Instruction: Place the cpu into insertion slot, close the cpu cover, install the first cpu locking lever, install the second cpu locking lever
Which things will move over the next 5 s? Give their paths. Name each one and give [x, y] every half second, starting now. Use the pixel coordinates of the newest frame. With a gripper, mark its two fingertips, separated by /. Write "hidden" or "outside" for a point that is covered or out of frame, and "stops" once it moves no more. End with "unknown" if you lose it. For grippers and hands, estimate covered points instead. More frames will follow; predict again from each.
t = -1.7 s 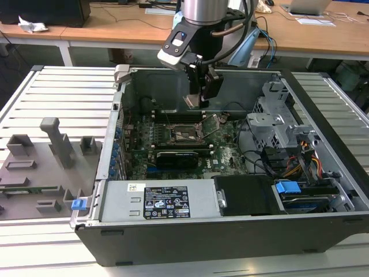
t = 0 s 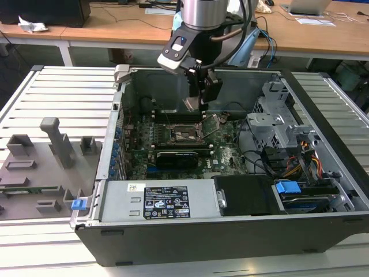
square silver CPU: [193, 104] [193, 105] [192, 107] [192, 108] [192, 108] [192, 109] [192, 110] stops
gripper: [202, 112]/[195, 100] [202, 113]/[194, 101] [202, 114]/[194, 102] [202, 115]/[194, 104] [202, 116]/[194, 104] [202, 116]/[194, 105] [201, 117]/[194, 105] stops

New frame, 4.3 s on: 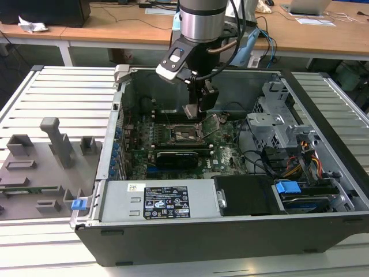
square silver CPU: [192, 111] [192, 112] [192, 112] [192, 113] [192, 114] [192, 116] [191, 118] [190, 120] [190, 121] stops
gripper: [201, 119]/[194, 107] [201, 119]/[195, 107] [200, 120]/[195, 108] [200, 120]/[194, 108] [200, 122]/[194, 110] [199, 124]/[195, 112] [198, 127]/[195, 114] [197, 129]/[194, 116] [196, 129]/[193, 117] stops

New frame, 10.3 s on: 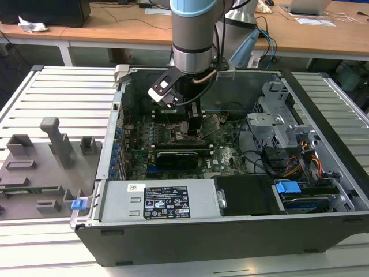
gripper: [192, 136]/[190, 124] [191, 137]/[189, 125] [190, 137]/[188, 125] [189, 137]/[187, 126] [188, 139]/[186, 127] [188, 140]/[186, 128] [187, 141]/[186, 129] [187, 141]/[186, 130] [187, 142]/[186, 130] [187, 143]/[186, 129] [187, 141]/[186, 127]

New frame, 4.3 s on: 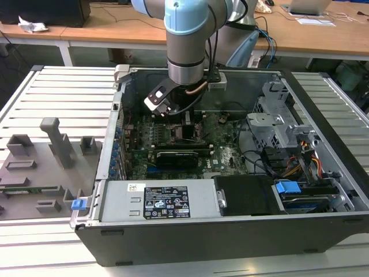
gripper: [187, 142]/[186, 130] [187, 142]/[186, 128] [187, 139]/[186, 127] [187, 135]/[187, 132] [187, 133]/[187, 133] stops

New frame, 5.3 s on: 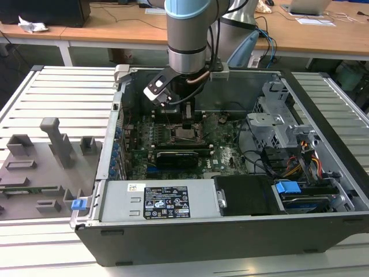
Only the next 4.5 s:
gripper: [187, 129]/[187, 129] [187, 129]/[187, 128] [187, 127]/[187, 127] [188, 126]/[188, 126] [188, 125]/[188, 125] [188, 124]/[188, 124] [188, 122]/[188, 122] [188, 118]/[188, 118] [189, 114]/[189, 114] [195, 114]/[195, 114]

